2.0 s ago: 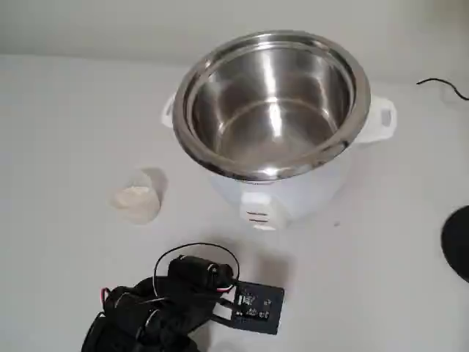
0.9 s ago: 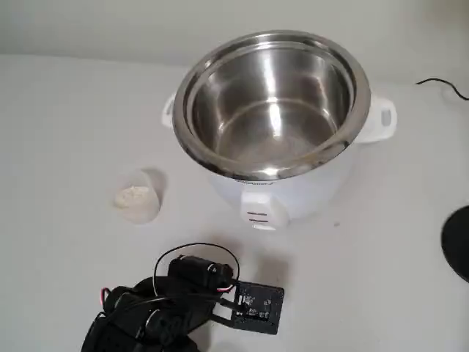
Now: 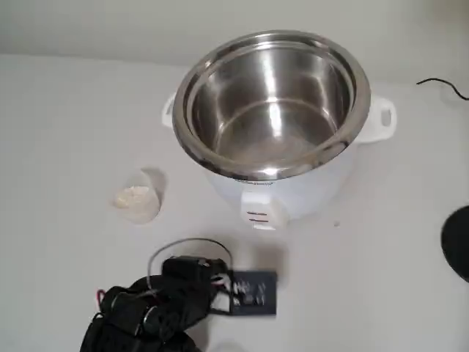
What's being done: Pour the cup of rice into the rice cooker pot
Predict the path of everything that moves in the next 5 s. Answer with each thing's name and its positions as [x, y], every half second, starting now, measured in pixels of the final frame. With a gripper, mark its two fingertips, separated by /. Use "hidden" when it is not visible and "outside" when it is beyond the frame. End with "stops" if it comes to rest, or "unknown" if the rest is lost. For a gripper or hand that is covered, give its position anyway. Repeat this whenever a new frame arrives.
translucent plastic cup: [136, 197] [136, 197] [136, 197] [136, 197] [136, 197] [136, 197] [136, 196] [137, 194] [137, 188] [131, 164] [127, 119]
white rice: [136, 203] [136, 203] [136, 203] [136, 203] [136, 203] hidden hidden hidden [137, 191] [132, 171] [128, 128]
black robot gripper: [215, 261]/[221, 265] [143, 199]/[173, 219] [65, 186]/[144, 170] [84, 204]/[165, 183] [113, 219]/[187, 204] [118, 214]/[180, 200] [118, 204]/[167, 190] [118, 198]/[161, 182] [118, 193]/[160, 178] [110, 171]/[154, 157] [100, 121]/[150, 108]

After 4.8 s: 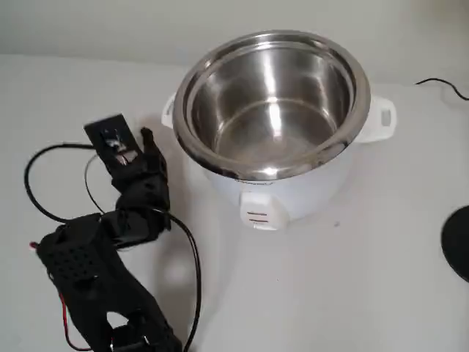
translucent plastic cup: [125, 139] [130, 89] [146, 37] [191, 32] [229, 35] [225, 35] [169, 41] [122, 73] [119, 135] [132, 170] [138, 182]
white rice: [126, 148] [131, 97] [146, 45] [194, 39] [245, 63] [280, 131] stops
black robot gripper: [100, 145]/[146, 130] [100, 85]/[156, 75] [111, 22]/[176, 26] [165, 6]/[196, 43] [214, 0]/[207, 61] [223, 0]/[201, 56] [149, 3]/[168, 55] [88, 57]/[137, 94] [86, 139]/[142, 156] [104, 176]/[157, 180] [114, 187]/[163, 180]

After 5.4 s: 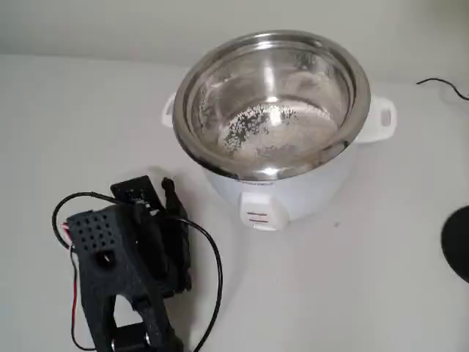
translucent plastic cup: [143, 191] [144, 185] [146, 178] [147, 172] stops
black robot gripper: [122, 197]/[168, 180] [106, 170]/[162, 152] [91, 143]/[157, 123] [70, 115]/[150, 102] [91, 114]/[164, 138] [175, 158]/[203, 202] [205, 228]/[220, 248] [223, 270]/[231, 276] stops

